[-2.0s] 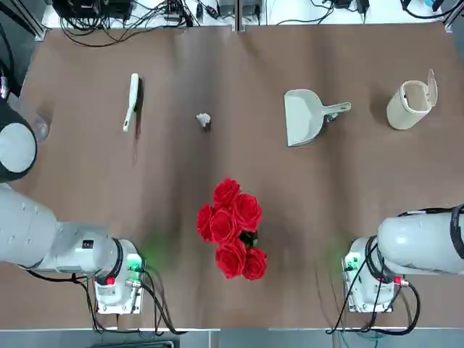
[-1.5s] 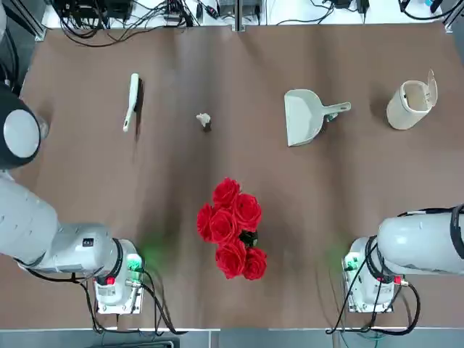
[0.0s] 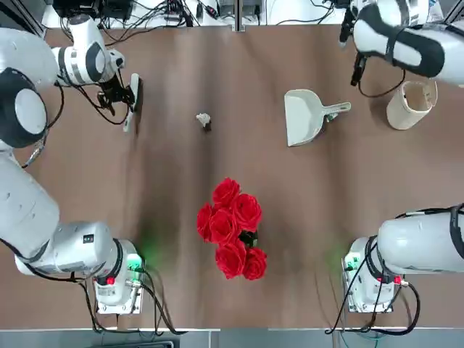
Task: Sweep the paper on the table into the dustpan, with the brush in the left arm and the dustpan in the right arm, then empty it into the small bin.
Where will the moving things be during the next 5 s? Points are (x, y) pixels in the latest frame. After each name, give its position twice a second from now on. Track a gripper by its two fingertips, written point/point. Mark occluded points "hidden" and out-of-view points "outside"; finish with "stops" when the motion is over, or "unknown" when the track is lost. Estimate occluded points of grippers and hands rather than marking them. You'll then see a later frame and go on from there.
white hand brush: (133, 100) (132, 99) (131, 99) (131, 99) (132, 98) (140, 99) (156, 110) (167, 118) (178, 126) (191, 132) (207, 137)
pale green dustpan: (307, 116) (307, 116) (307, 116) (307, 116) (307, 116) (307, 116) (307, 116) (304, 112) (297, 106) (283, 104) (268, 111)
left gripper: (114, 115)/(133, 112) (117, 117)/(132, 114) (120, 119)/(131, 117) (122, 119)/(130, 118) (124, 117)/(131, 117) (130, 118)/(137, 117) (148, 128)/(154, 127) (159, 136)/(166, 135) (171, 143)/(177, 143) (184, 148)/(191, 148) (200, 153)/(207, 153)
right gripper: (353, 86)/(357, 73) (348, 97)/(351, 84) (342, 108)/(344, 96) (340, 116)/(341, 103) (340, 118)/(341, 105) (339, 119)/(340, 105) (337, 115)/(338, 107) (334, 110)/(335, 102) (328, 102)/(329, 94) (314, 98)/(313, 90) (296, 107)/(295, 99)

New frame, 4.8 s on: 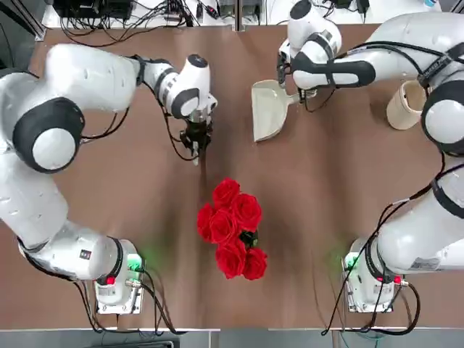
white hand brush: (201, 136) (217, 138) (225, 136) (234, 138) (234, 131) (232, 121) (209, 102) (166, 84) (136, 87) (132, 100) (134, 110)
pale green dustpan: (273, 108) (260, 116) (256, 116) (252, 117) (252, 117) (252, 117) (252, 117) (253, 112) (261, 98) (273, 81) (293, 62)
crumpled white paper: hidden hidden hidden hidden hidden hidden (241, 118) (243, 114) (251, 98) (264, 80) (285, 60)
left gripper: (193, 152)/(200, 152) (210, 154)/(217, 154) (220, 152)/(227, 152) (229, 154)/(235, 154) (228, 147)/(235, 147) (225, 138)/(232, 138) (201, 121)/(209, 120) (158, 105)/(165, 103) (125, 106)/(132, 105) (121, 118)/(128, 118) (123, 128)/(130, 127)
right gripper: (302, 102)/(302, 94) (286, 113)/(286, 105) (281, 112)/(281, 104) (278, 114)/(278, 106) (278, 115)/(277, 107) (278, 115)/(277, 107) (279, 112)/(279, 103) (282, 107)/(281, 98) (290, 97)/(291, 88) (304, 85)/(305, 76) (325, 71)/(328, 62)

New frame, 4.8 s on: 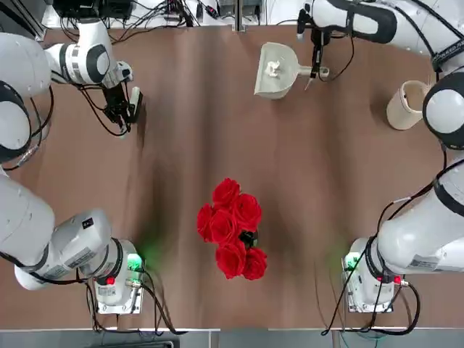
pale green dustpan: (281, 70) (310, 49) (342, 34) (366, 29) (375, 24) (384, 20) (384, 31) (383, 51) (386, 62) (390, 66) (393, 70)
crumpled white paper: (273, 69) (304, 47) (338, 32) (364, 26) (374, 17) (384, 11) hidden hidden hidden hidden hidden
left gripper: (122, 127)/(129, 126) (124, 130)/(131, 129) (124, 133)/(131, 132) (121, 131)/(131, 129) (117, 124)/(133, 122) (110, 110)/(131, 107) (99, 70)/(122, 68) (93, 42)/(119, 41) outside outside outside
right gripper: (312, 77)/(315, 68) (343, 63)/(347, 54) (374, 55)/(378, 46) (393, 55)/(398, 47) (396, 50)/(402, 43) (398, 46)/(404, 41) (390, 52)/(398, 49) (386, 67)/(396, 67) (388, 75)/(398, 79) (391, 77)/(400, 83) (395, 79)/(403, 88)

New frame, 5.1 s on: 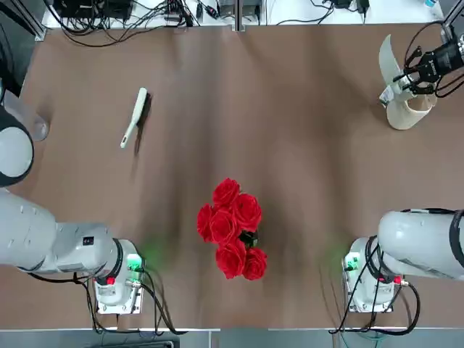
pale green dustpan: (394, 70) (396, 68) (396, 67) (383, 59) (362, 53) (333, 53) (318, 62) (312, 80) (310, 104) (312, 117) (315, 117)
right gripper: (395, 80)/(403, 88) (399, 80)/(407, 88) (399, 78)/(408, 86) (385, 75)/(395, 80) (366, 74)/(375, 76) (343, 79)/(351, 76) (341, 88)/(346, 81) (341, 96)/(344, 88) (343, 104)/(343, 96) (343, 112)/(343, 103) (344, 114)/(344, 105)

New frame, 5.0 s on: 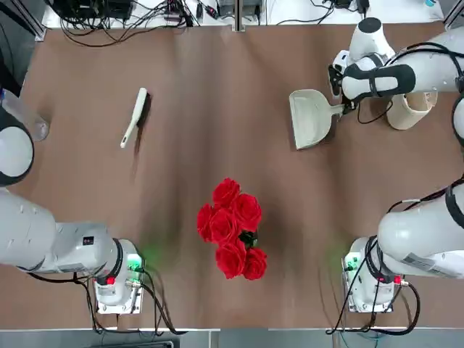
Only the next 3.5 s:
right gripper: (344, 114)/(344, 105) (345, 116)/(345, 105) (346, 118)/(346, 104) (355, 101)/(357, 86) (381, 52)/(384, 40) outside outside outside

